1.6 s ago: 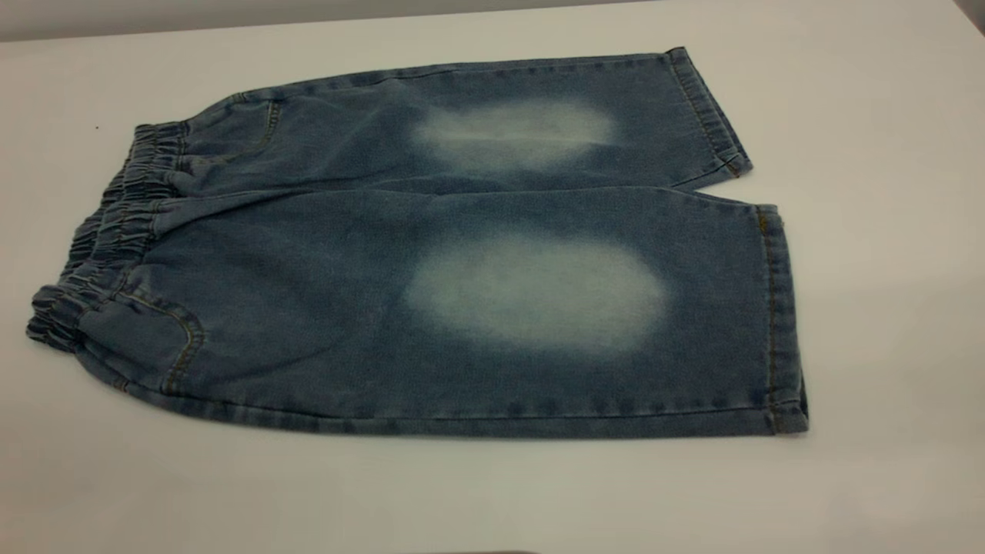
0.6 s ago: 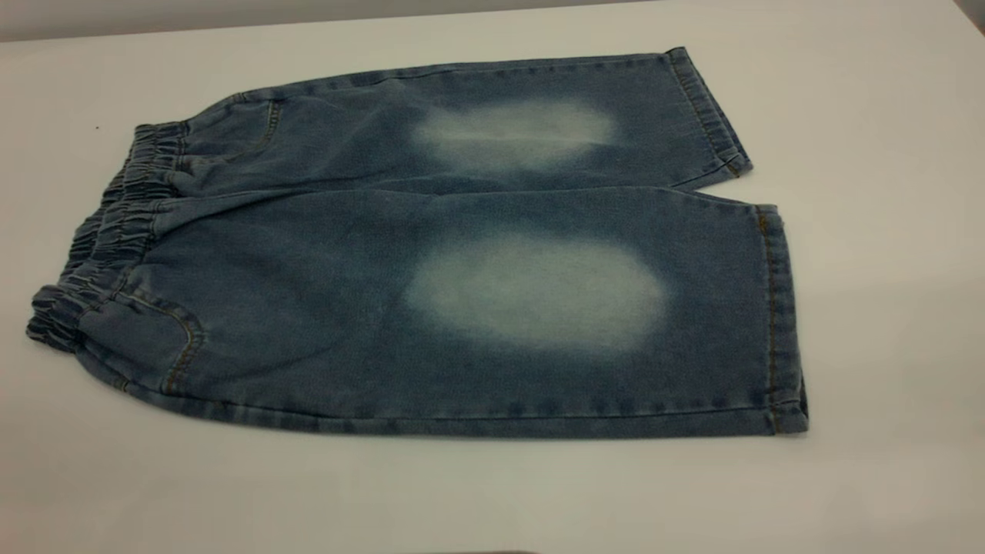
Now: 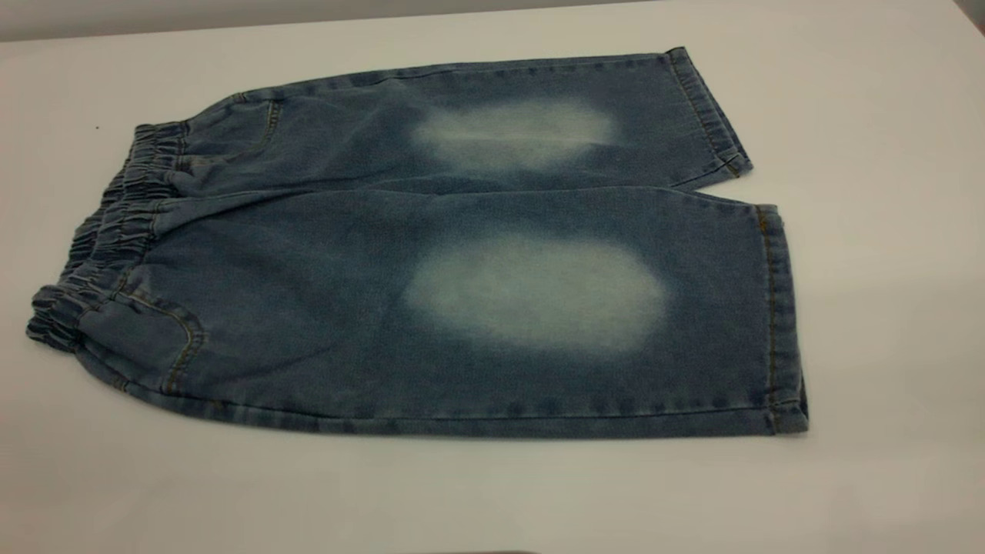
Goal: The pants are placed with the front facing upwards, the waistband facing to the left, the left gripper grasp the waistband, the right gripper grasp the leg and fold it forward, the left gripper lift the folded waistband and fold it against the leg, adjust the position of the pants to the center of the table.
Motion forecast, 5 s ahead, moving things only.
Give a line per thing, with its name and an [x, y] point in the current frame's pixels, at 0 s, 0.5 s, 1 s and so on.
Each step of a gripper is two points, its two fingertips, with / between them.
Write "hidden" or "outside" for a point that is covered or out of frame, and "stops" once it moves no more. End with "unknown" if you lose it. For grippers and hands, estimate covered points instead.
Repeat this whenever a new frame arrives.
robot's left gripper: outside outside outside outside outside/[16, 281] outside/[78, 323] [45, 348]/[78, 338] [61, 253]/[71, 252] [68, 218]/[78, 217] [81, 218]/[91, 217] [83, 217]/[93, 216]
robot's right gripper: outside outside outside [952, 157]/outside [912, 132]/outside [912, 131]/outside [910, 138]/[983, 166] [857, 284]/[929, 334] [724, 426]/[786, 478] [699, 475]/[762, 520] [677, 407]/[735, 447]

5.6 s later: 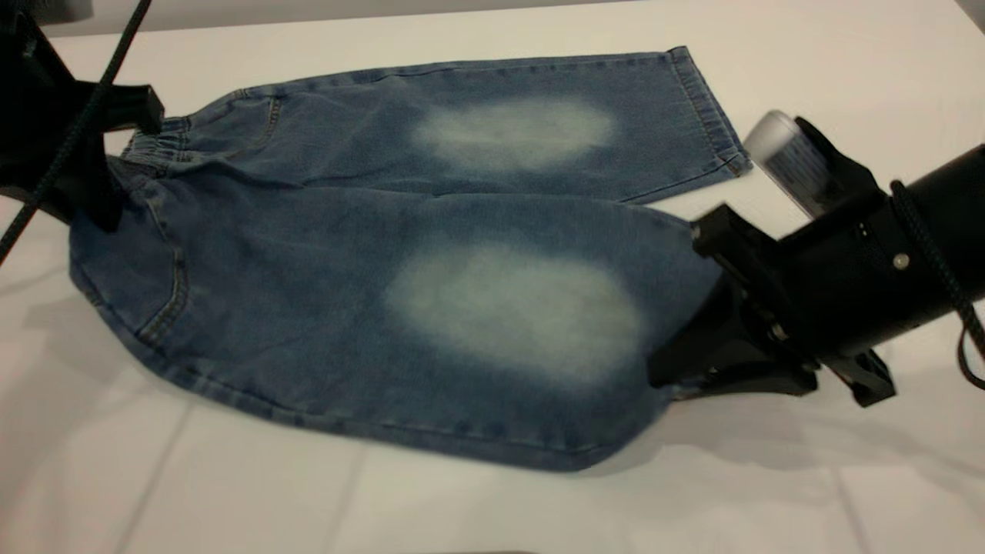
blue denim pants: [428, 254] [408, 208] [412, 164] [434, 137] [438, 139] [435, 138] [433, 136] [430, 136] [427, 136] stops
robot's left gripper: [79, 222]/[90, 222] [18, 203]/[29, 203] [41, 136]/[52, 134] [88, 132]/[97, 127] [149, 167]/[155, 161] [160, 129]/[166, 121] [169, 139]/[183, 122] [166, 115]/[193, 72] [150, 80]/[194, 56] outside/[27, 74] outside/[19, 98]
robot's right gripper: [666, 394]/[669, 397] [674, 133]/[675, 140] outside outside [678, 29]/[679, 33] [687, 40]/[688, 44] [689, 41]/[690, 45] [688, 36]/[691, 50] outside/[681, 43] outside/[649, 17] outside/[646, 12]

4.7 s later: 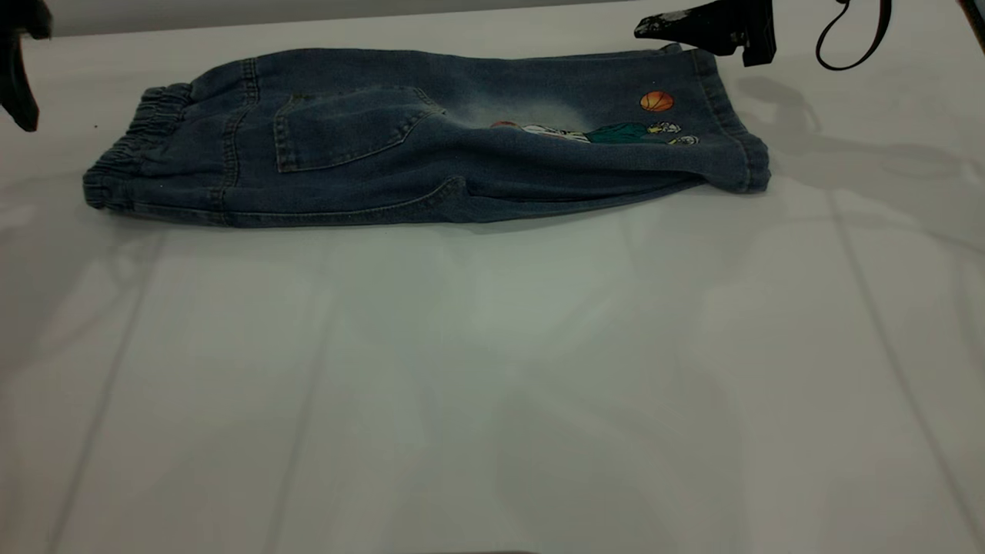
blue denim pants: [422, 137] [422, 137] [422, 137] [430, 134] [445, 130] [465, 118] [492, 109] [509, 113] [526, 120] [541, 131] [551, 136]
robot's left gripper: outside/[2, 111] outside/[52, 116] [41, 207]/[99, 168] [105, 211]/[156, 171] [135, 191]/[141, 186] [139, 21]/[146, 16] outside outside outside outside [621, 59]/[631, 59]
robot's right gripper: outside/[646, 13] outside/[644, 11] outside/[644, 11] outside/[644, 11] outside/[594, 4] [453, 64]/[498, 102] [435, 110]/[483, 137] [528, 82]/[575, 101] outside outside outside

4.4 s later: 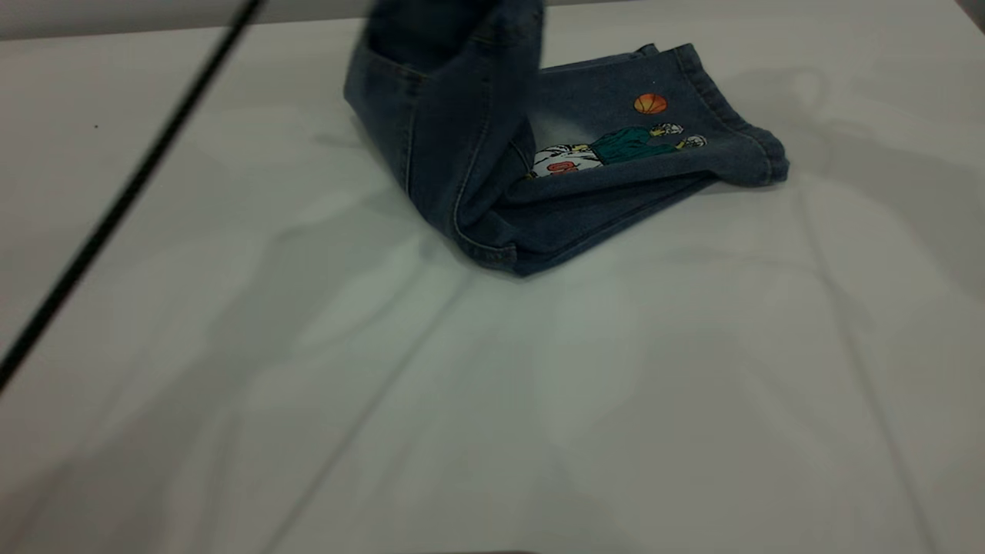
blue denim pants: [540, 131] [550, 135] [559, 140] [569, 144] [569, 145] [569, 145] [566, 149] [543, 173] stops
robot's left gripper: outside [623, 49]/[631, 48] [599, 27]/[657, 38] outside outside outside outside outside outside outside outside
robot's right gripper: outside outside outside outside [520, 21]/[574, 11] [574, 98]/[626, 69] [590, 190]/[642, 165] [511, 223]/[575, 229] [549, 91]/[619, 87] outside outside

